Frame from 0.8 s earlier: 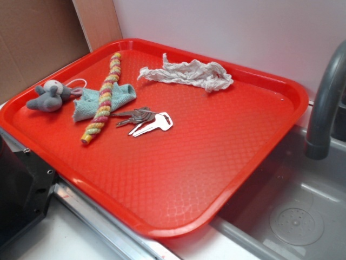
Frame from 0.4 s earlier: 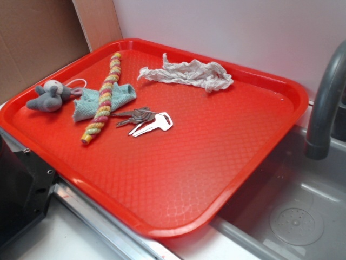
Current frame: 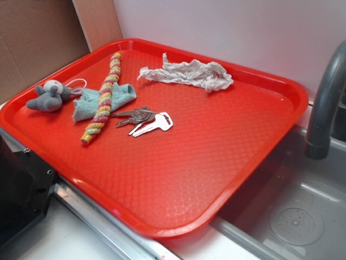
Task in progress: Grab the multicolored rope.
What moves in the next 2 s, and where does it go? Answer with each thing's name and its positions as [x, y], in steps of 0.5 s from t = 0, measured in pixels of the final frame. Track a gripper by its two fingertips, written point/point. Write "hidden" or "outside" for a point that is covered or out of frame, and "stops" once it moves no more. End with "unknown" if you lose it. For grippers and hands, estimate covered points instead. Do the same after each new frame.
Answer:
robot's right gripper: outside [43, 45]/[85, 41] [69, 94]/[109, 96] [84, 123]/[121, 128] [92, 127]/[116, 129]

